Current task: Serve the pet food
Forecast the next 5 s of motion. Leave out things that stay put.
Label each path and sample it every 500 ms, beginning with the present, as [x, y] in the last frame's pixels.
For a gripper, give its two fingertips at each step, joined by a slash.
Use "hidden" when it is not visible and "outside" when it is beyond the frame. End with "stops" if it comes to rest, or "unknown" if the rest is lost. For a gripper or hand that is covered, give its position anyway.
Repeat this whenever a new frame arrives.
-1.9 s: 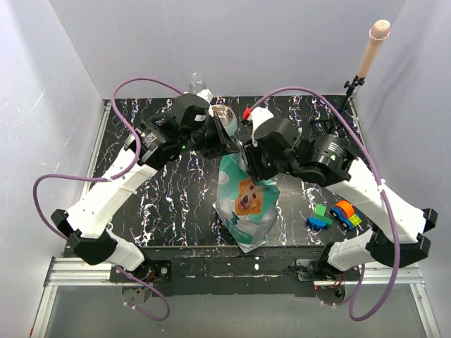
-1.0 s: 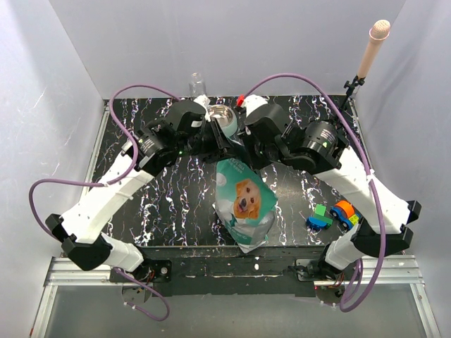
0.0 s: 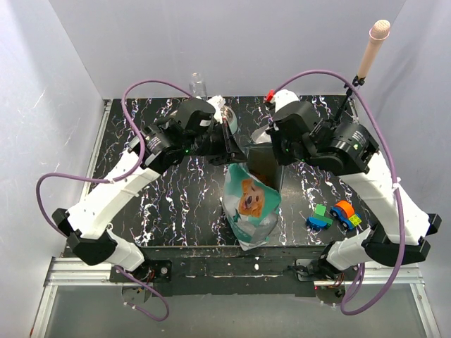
teal pet food bag: [253, 194] [264, 192] [272, 190] [271, 190] [271, 190] [271, 189] [273, 188] [297, 206] [301, 215] [298, 207] [295, 198]
metal scoop: [261, 138] [261, 138] [261, 138] [261, 138] hidden hidden [261, 138] [261, 138] [261, 138] [255, 141] [248, 144]
portion of brown kibble: [262, 179] [273, 178] [280, 178] [277, 177] [277, 177] [279, 177] [281, 177] [300, 191] [307, 203] [303, 193] [299, 182]
robot's left gripper: [245, 158]/[246, 158] [264, 152]/[265, 151] [263, 163]/[273, 162] [265, 168]/[266, 168] [269, 169]/[270, 169] [264, 167]/[265, 167] [257, 154]/[271, 159] [222, 141]/[238, 135] [226, 153]/[241, 149] [245, 153]/[256, 151] [251, 156]/[254, 155]
robot's right gripper: [276, 150]/[276, 150] [293, 151]/[293, 151] [294, 156]/[294, 156] [286, 154]/[288, 153] [269, 160]/[289, 160] [284, 157]/[299, 158] [298, 159]/[298, 159] [321, 181]/[321, 181] [318, 177]/[318, 177] [316, 166]/[316, 166] [309, 159]/[309, 159]

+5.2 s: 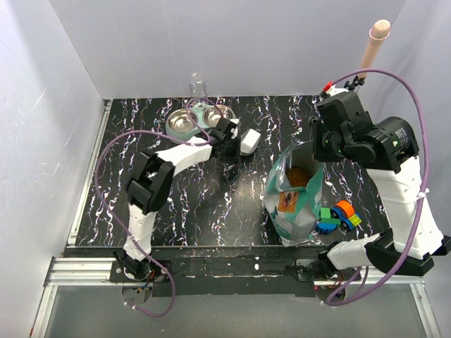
teal pet food bag: [294, 194] [304, 181] [291, 166] [285, 159] [286, 158] [294, 157] [300, 157] [289, 162] [285, 164] stops
metal scoop: [245, 146] [199, 158] [184, 179] [178, 190] [174, 196] stops
blue and green toy blocks: [328, 220] [334, 217] [339, 209] [339, 208] [339, 208] [339, 209] [340, 209] [340, 209] hidden [340, 209] [340, 209]
orange and blue toy car: [346, 215] [351, 213] [360, 217] hidden hidden hidden [360, 218] hidden [360, 218] [360, 218] hidden
portion of brown kibble: [297, 177] [310, 168] [299, 155] [295, 150] [296, 149] [297, 149] hidden hidden hidden hidden hidden
robot's left gripper: [237, 163]/[240, 163] [188, 179]/[192, 178] [176, 198]/[180, 198] [164, 206]/[186, 201] [220, 190]/[227, 188] [266, 187]/[270, 184] [255, 168]/[261, 163] [229, 148]/[240, 134] [228, 151]/[241, 143] [234, 154]/[246, 145] [240, 153]/[241, 153]
robot's right gripper: [316, 152]/[316, 152] [330, 137]/[330, 137] [285, 119]/[285, 119] [288, 116]/[288, 116] [289, 118]/[289, 118] [298, 121]/[298, 121] [310, 123]/[310, 123] [273, 126]/[273, 126] [262, 131]/[262, 131] [262, 135]/[262, 135] [259, 139]/[259, 139]

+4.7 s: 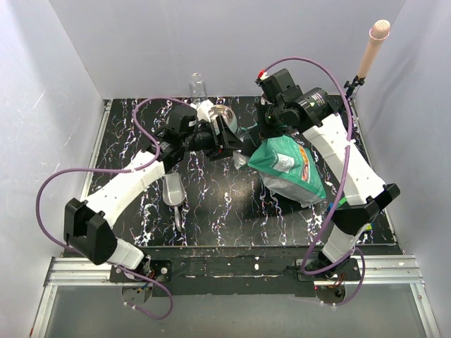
teal pet food bag: [284, 165] [283, 168] [281, 177] [279, 186] [280, 192] [290, 187] [292, 186] stops
metal scoop: [174, 196] [174, 196] [174, 196] [174, 196] [174, 196] [174, 196] [175, 196] [175, 196] [175, 197] [178, 197] [208, 188]
robot's left gripper: [236, 154]/[246, 147] [236, 162]/[237, 161] [207, 180]/[218, 173] [214, 199]/[220, 194] [261, 197]/[265, 194] [217, 184]/[230, 177] [166, 216]/[185, 202] [177, 222]/[185, 207] [184, 216]/[186, 208] [183, 217]/[185, 214] [214, 213]/[217, 212]
robot's right gripper: [260, 137]/[260, 137] [261, 144]/[261, 144] [247, 173]/[247, 173] [256, 188]/[256, 188] [262, 180]/[262, 180] [276, 178]/[276, 178] [272, 179]/[272, 179] [273, 176]/[273, 176] stops

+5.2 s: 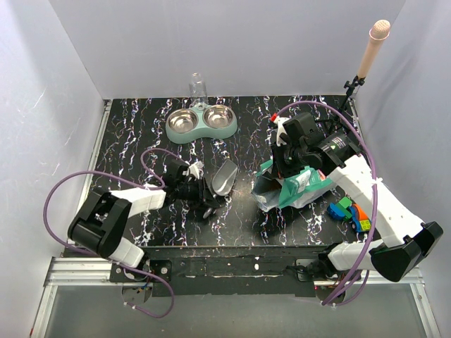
teal pet food bag: [293, 184] [293, 184] [293, 184] [293, 184] [293, 184] [293, 183] [294, 176] stops
metal scoop: [222, 184] [218, 186] [216, 186] [216, 186] [216, 186] [216, 183] [223, 172] [234, 170] [248, 175] [263, 180] [273, 181]
robot's left gripper: [217, 208]/[219, 207] [215, 211]/[221, 207] [211, 213]/[217, 206] [211, 212]/[216, 204] [218, 209]/[220, 205] [220, 203]/[222, 201] [218, 198]/[221, 196] [221, 210]/[224, 208] [238, 205]/[241, 202] [254, 199]/[257, 197] [272, 200]/[275, 198]
robot's right gripper: [273, 175]/[273, 175] [273, 175]/[273, 175] [273, 175]/[273, 175] [273, 175]/[273, 175] [273, 175]/[273, 175] [273, 173]/[273, 173] [274, 162]/[274, 162] [270, 155]/[270, 155] [264, 161]/[264, 161] [263, 164]/[263, 164] [267, 173]/[267, 173]

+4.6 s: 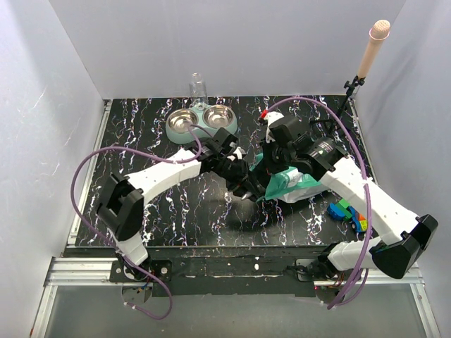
teal pet food bag: [291, 177] [295, 173] [296, 175] [297, 176] [299, 174] [299, 174] [300, 173] [302, 172] [304, 171] [306, 170] [308, 170]
metal scoop: [266, 182] [275, 181] [274, 182] [270, 181] [266, 180] [262, 181] [261, 183] [262, 182] [263, 182] [262, 182] [256, 176]
portion of brown kibble: hidden hidden hidden hidden [271, 175] [267, 177] [265, 179] [267, 179] [267, 179] [266, 180] [260, 173]
robot's left gripper: [258, 199]/[261, 197] [277, 200]/[279, 198] [272, 202]/[274, 200] [265, 202]/[267, 200] [263, 199]/[265, 197] [253, 203]/[255, 202] [251, 201]/[252, 199] [252, 205]/[253, 203] [248, 204]/[249, 202] [244, 205]/[244, 203] [243, 202]/[244, 200]
robot's right gripper: [262, 166]/[262, 166] [270, 175]/[270, 175] [272, 173]/[272, 173] [276, 169]/[276, 169] [280, 164]/[280, 164] [283, 161]/[283, 161] [281, 162]/[281, 162] [282, 165]/[282, 165] [286, 162]/[286, 162] [296, 161]/[296, 161] [303, 157]/[303, 157]

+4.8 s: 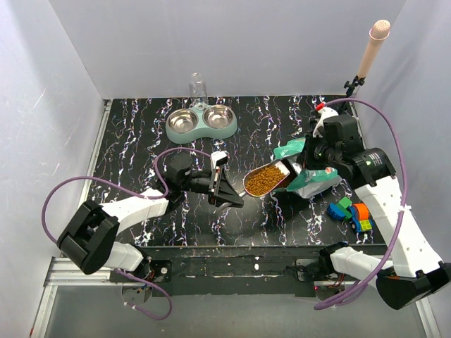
metal scoop: [260, 182] [248, 163] [237, 143] [222, 127] [203, 128] [185, 129] [173, 129] [171, 128] [174, 126] [176, 124] [176, 122]
portion of brown kibble: [264, 180] [252, 160] [240, 141] [225, 124] [205, 125] [187, 126] [175, 126] [174, 124] [180, 123] [185, 121] [188, 120]
robot's left gripper: [243, 204]/[244, 202] [244, 198]/[244, 195] [232, 171]/[232, 169] [219, 146]/[219, 144] [190, 138]/[190, 135] [179, 144]/[179, 141] [177, 140]/[177, 137] [175, 138]/[176, 135] [178, 134]/[179, 130] [182, 130]/[183, 127] [190, 126]/[190, 123]
robot's right gripper: [299, 159]/[299, 159] [308, 152]/[308, 152] [311, 154]/[311, 154] [308, 160]/[308, 160] [304, 163]/[304, 163] [300, 166]/[300, 166] [300, 166]/[300, 166] [298, 166]/[298, 166] stops

